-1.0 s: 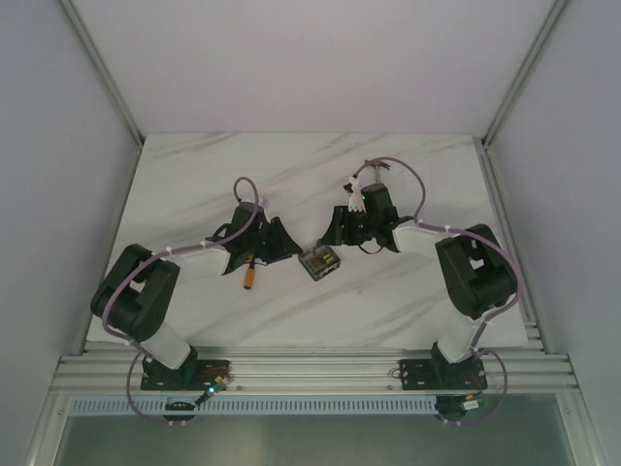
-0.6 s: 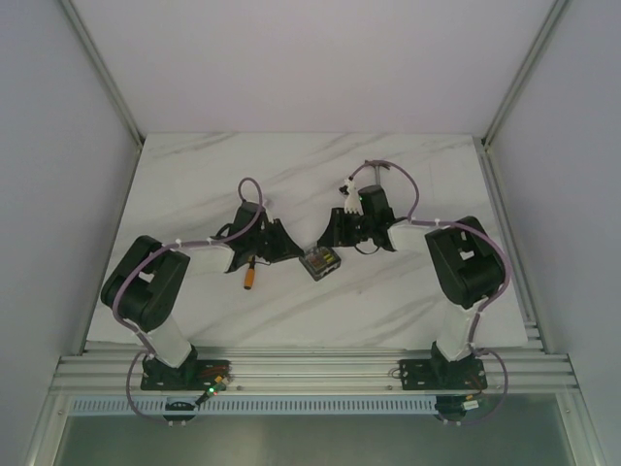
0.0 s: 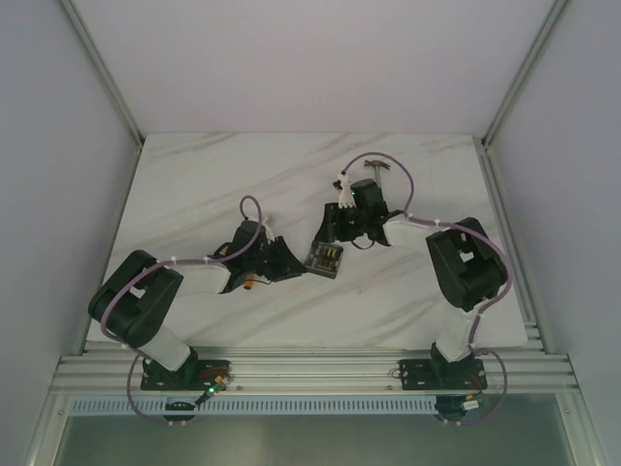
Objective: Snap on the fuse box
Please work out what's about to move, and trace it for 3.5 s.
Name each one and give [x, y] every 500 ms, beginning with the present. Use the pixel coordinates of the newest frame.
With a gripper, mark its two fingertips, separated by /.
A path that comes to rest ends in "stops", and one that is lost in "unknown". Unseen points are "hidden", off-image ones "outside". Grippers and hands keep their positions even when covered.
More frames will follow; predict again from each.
robot's left gripper: [301, 273]/[307, 270] [300, 259]/[311, 255] [306, 265]/[315, 262] [304, 260]/[311, 258] [295, 266]/[308, 263] [202, 241]/[227, 224] [153, 262]/[180, 243] [175, 236]/[205, 230]
robot's right gripper: [316, 238]/[327, 236] [337, 255]/[350, 256] [332, 267]/[339, 268] [328, 266]/[333, 267] [335, 255]/[351, 254] [396, 222]/[428, 226] [420, 228]/[452, 233] [425, 224]/[456, 230]

